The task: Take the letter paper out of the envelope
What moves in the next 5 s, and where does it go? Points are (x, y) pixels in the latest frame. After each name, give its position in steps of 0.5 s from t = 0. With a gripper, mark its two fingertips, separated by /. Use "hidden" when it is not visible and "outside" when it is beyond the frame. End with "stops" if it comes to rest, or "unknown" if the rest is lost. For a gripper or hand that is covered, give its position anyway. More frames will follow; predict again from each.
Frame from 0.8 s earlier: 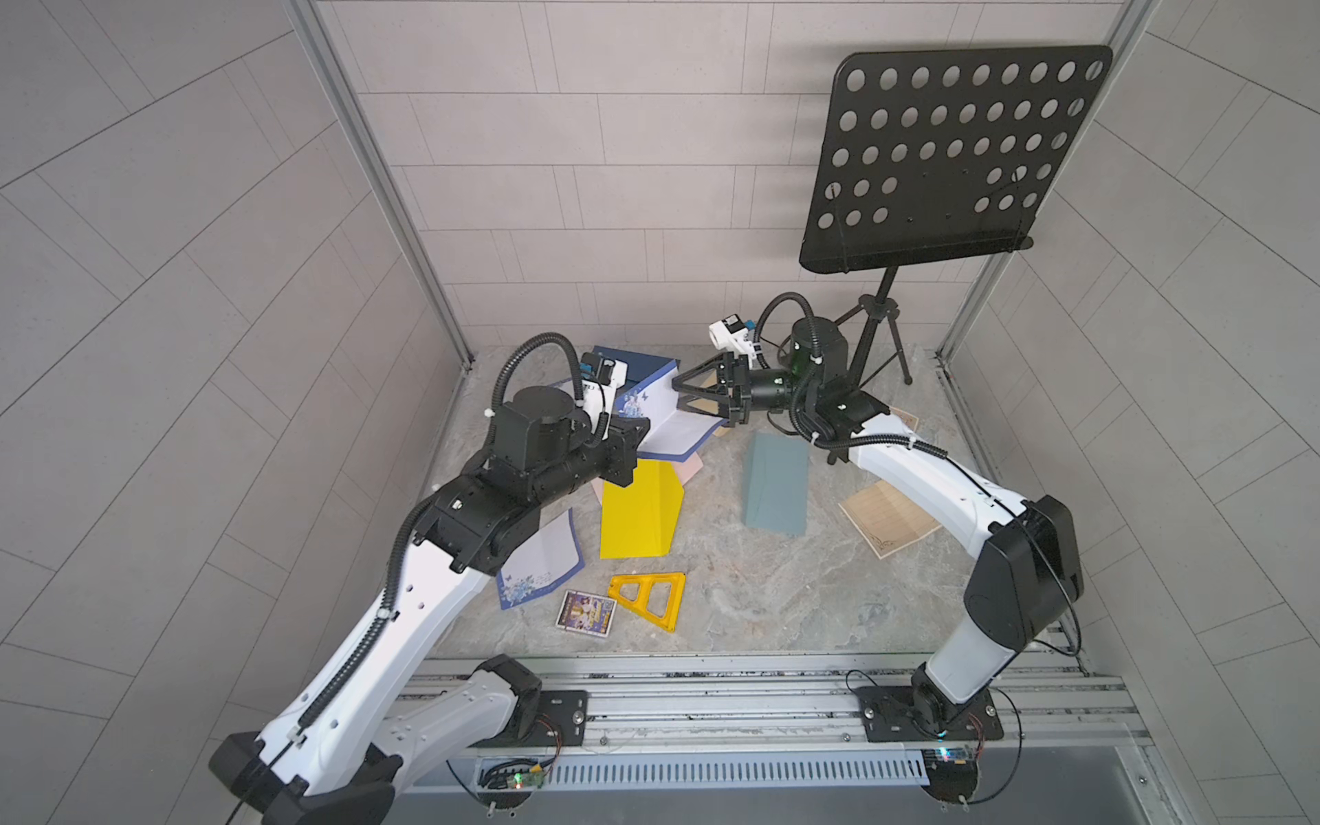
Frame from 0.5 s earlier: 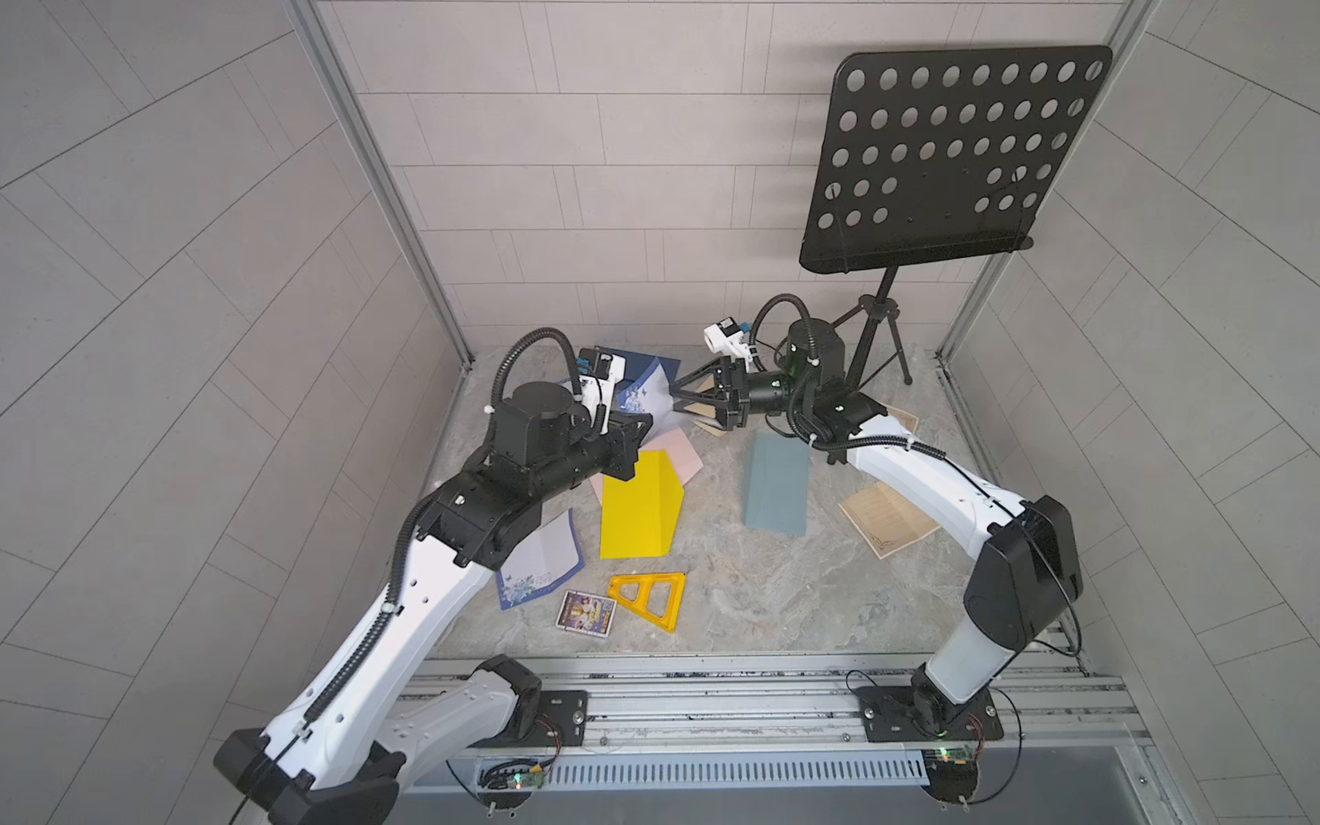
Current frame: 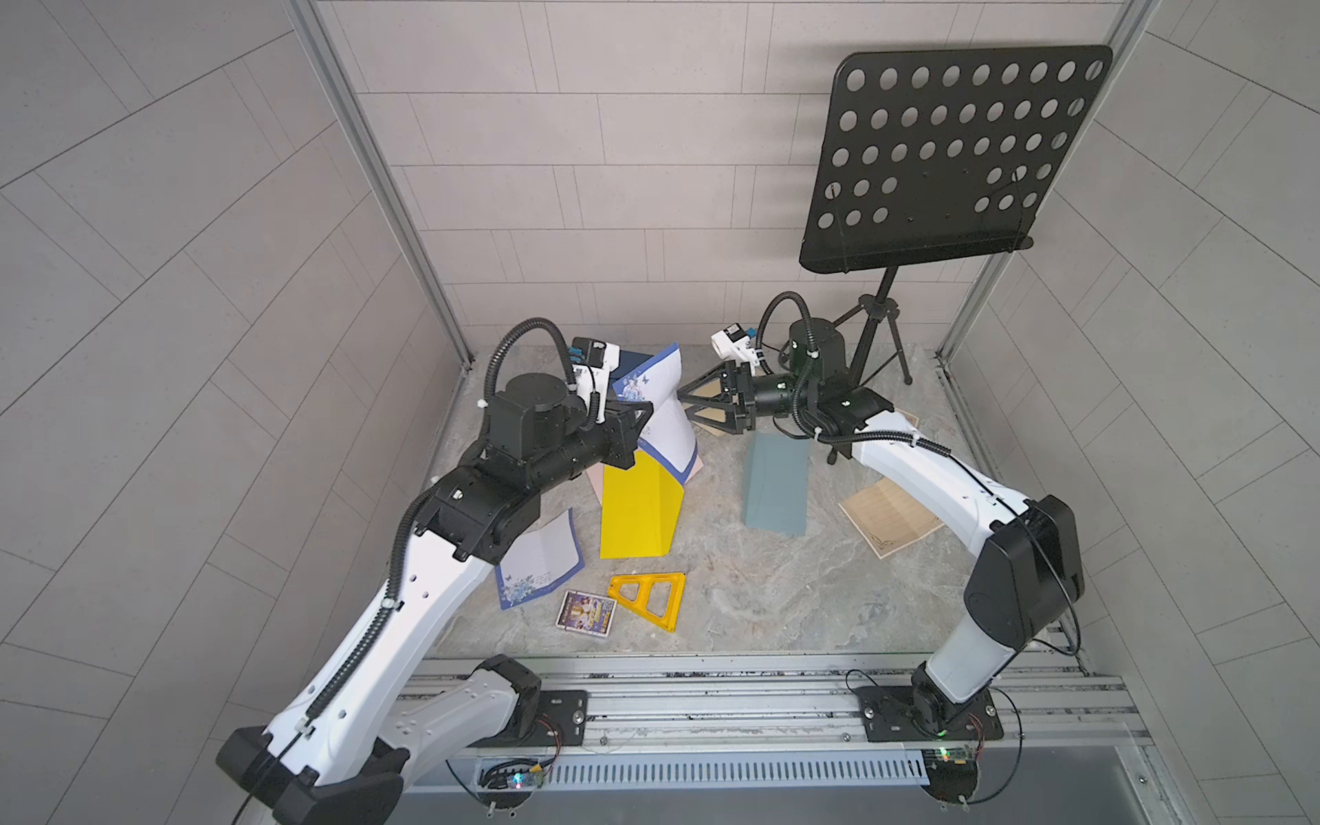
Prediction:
white letter paper with blue border: (656, 412) (672, 412) (674, 411) (674, 415) (680, 431) (696, 465) (725, 519) (740, 554) (733, 562) (727, 562) (721, 559)
left gripper: (654, 406)/(652, 412) (660, 410)/(658, 417) (661, 407)/(659, 413) (662, 405)/(660, 411) (659, 406)/(656, 425) (652, 417)/(649, 447) (643, 445)/(640, 472) (638, 467)/(636, 491) (639, 480)/(637, 503) stops
right gripper: (679, 392)/(687, 415) (672, 392)/(676, 398) (675, 397)/(678, 403) (675, 403)/(678, 409) (679, 418)/(681, 424) (695, 449)/(698, 459) (727, 500)/(731, 519) (742, 534)/(748, 559) (732, 543)/(740, 569) (725, 542)/(734, 570) (721, 534)/(727, 561)

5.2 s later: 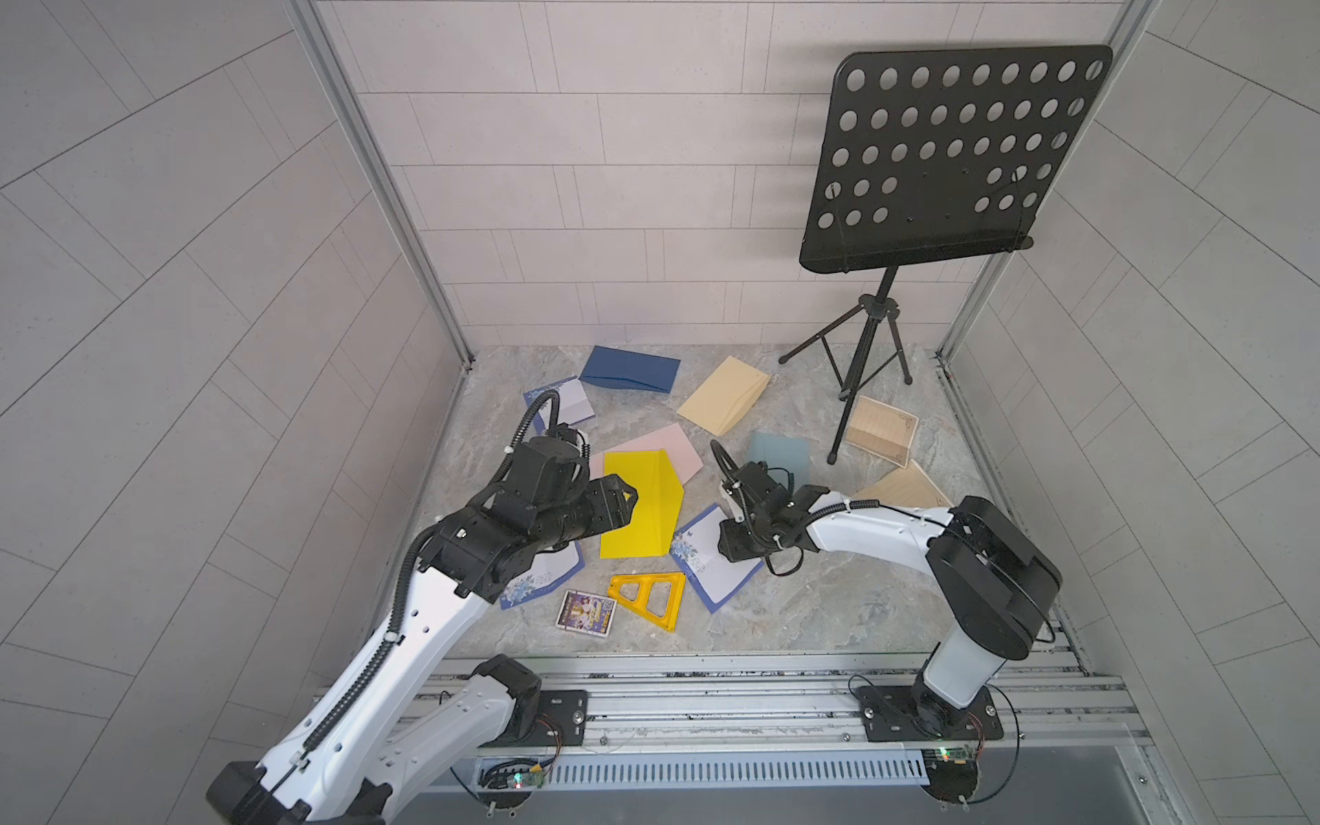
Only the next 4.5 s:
left gripper: (635, 489)/(633, 511) (635, 489)/(633, 511) (622, 451)/(627, 482) (580, 431)/(593, 465) (460, 474)/(474, 501) (474, 489)/(481, 521) stops
right gripper: (720, 530)/(724, 555) (726, 532)/(730, 561) (751, 452)/(751, 485) (785, 396)/(780, 432) (835, 434)/(831, 464) (829, 455)/(831, 484) (841, 471)/(843, 500) (852, 474)/(852, 502) stops

